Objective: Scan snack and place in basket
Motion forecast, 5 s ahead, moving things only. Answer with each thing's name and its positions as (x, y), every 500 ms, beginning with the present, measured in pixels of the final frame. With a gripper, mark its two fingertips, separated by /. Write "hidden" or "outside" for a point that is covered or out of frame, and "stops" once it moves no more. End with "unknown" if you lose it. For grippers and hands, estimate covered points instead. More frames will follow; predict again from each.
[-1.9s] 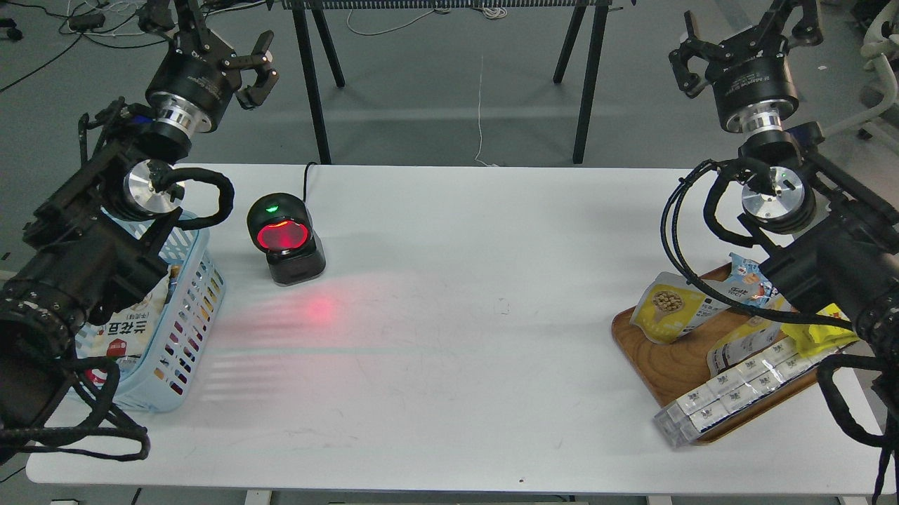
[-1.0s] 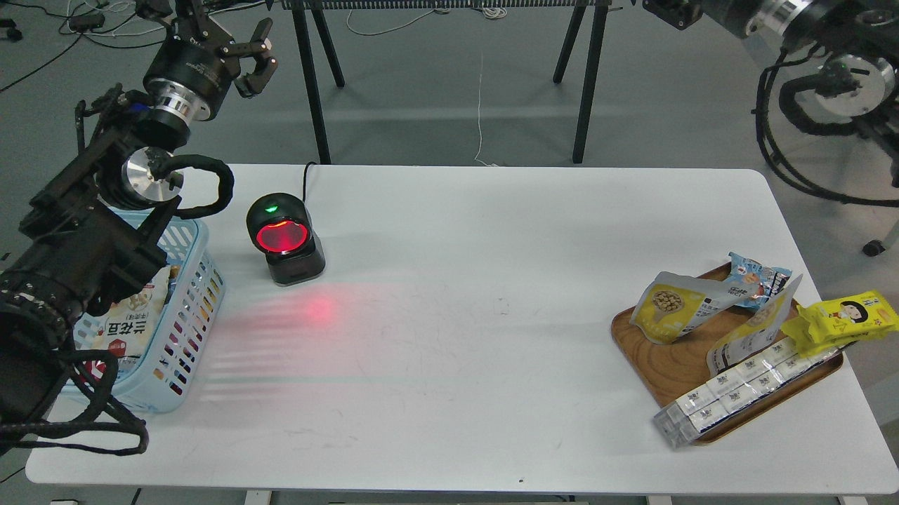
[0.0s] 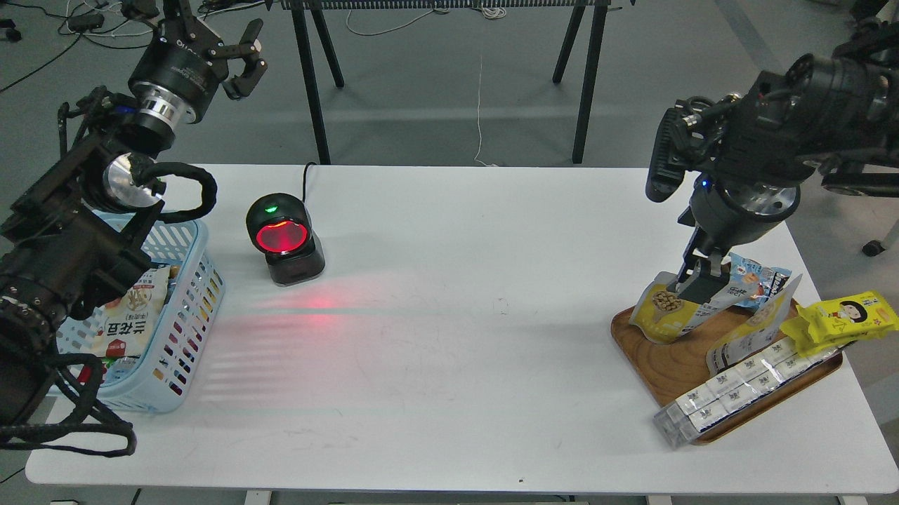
yellow and white snack pouch: (680, 306) (680, 306) (680, 306) (677, 305) (615, 299) (538, 292) (487, 283) (467, 281) (475, 294) (501, 310) (518, 313)
robot's left gripper: outside/(268, 38) outside/(269, 38) outside/(269, 41) outside/(269, 42) outside/(269, 41) outside/(266, 40) outside/(254, 42) outside/(250, 51) stops
robot's right gripper: (685, 292)/(696, 233) (727, 303)/(730, 262) (724, 304)/(725, 282) (715, 295)/(715, 295) (705, 271)/(705, 271) (620, 254)/(620, 254) (515, 277)/(515, 277) (509, 263)/(509, 263) (520, 284)/(520, 284) (524, 292)/(525, 290) (525, 302)/(527, 283)

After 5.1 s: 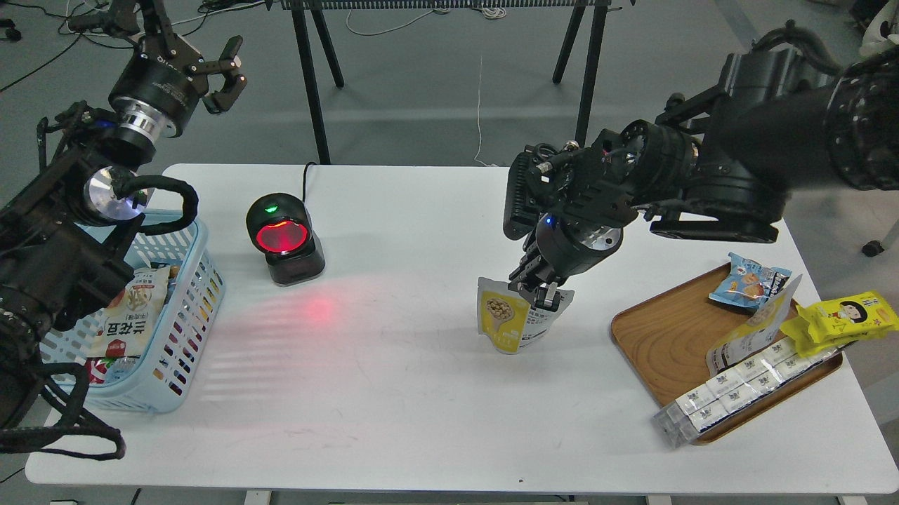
yellow and white snack pouch: (520, 313) (520, 316) (520, 316) (520, 316) (520, 316) (520, 316) (520, 316) (520, 316) (516, 315) (469, 310) (421, 304)
robot's left gripper: outside/(248, 54) outside/(234, 40) outside/(255, 23) outside/(327, 8) (546, 21)/(501, 41) (569, 219)/(547, 158) (551, 311)/(544, 262) (530, 296)/(527, 278) (524, 289)/(523, 288) (527, 298)/(527, 298) (430, 278)/(430, 278)
robot's right gripper: (521, 299)/(524, 275) (477, 246)/(484, 209) (520, 215)/(542, 169) (603, 84)/(648, 62) (746, 32)/(746, 87) (821, 99)/(769, 157) (827, 129)/(758, 169) (832, 128)/(763, 168) (832, 126)/(763, 166) (838, 124)/(769, 165) (842, 123)/(773, 164)

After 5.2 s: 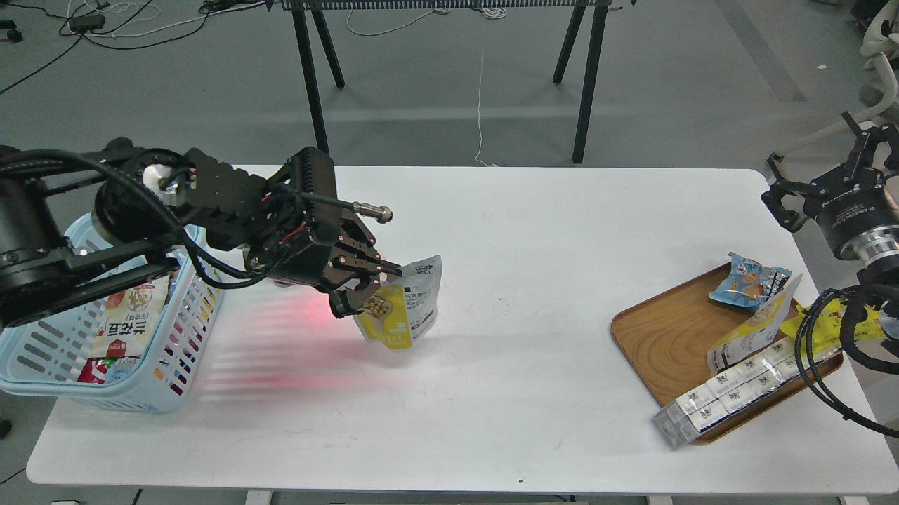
yellow and white snack pouch: (400, 302) (336, 289) (318, 283) (302, 271) (258, 233) (188, 212) (105, 226) (80, 252) (109, 283) (139, 299) (139, 299)
robot's left gripper: (385, 262)/(385, 262) (325, 255)/(325, 254) (309, 252)/(308, 251) (307, 254)/(307, 253) (286, 226)/(286, 225) (150, 162)/(150, 161) (51, 204)/(51, 204) (34, 223)/(32, 222) (29, 236)/(16, 220) (101, 161)/(49, 120) outside
robot's right gripper: (842, 122)/(773, 163) (840, 121)/(771, 163) (839, 122)/(771, 164) (841, 115)/(772, 158) (847, 114)/(777, 157) (846, 112)/(776, 156) (845, 100)/(776, 147) (853, 97)/(783, 144) (857, 98)/(786, 144) (871, 94)/(799, 141) outside/(859, 91)

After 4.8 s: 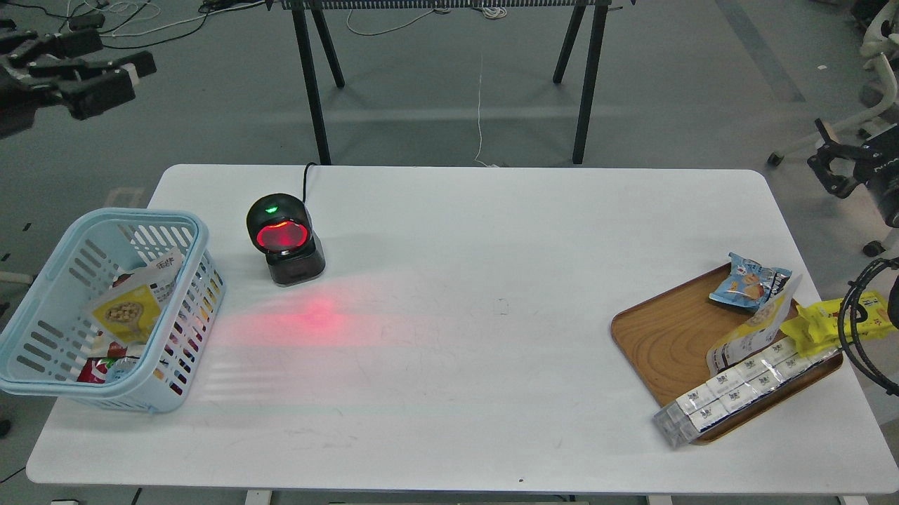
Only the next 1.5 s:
robot's left gripper: (142, 60)/(86, 40) outside outside/(208, 14) unknown
robot's right gripper: outside/(825, 122) (898, 44)/(814, 88) (842, 65)/(765, 98) unknown

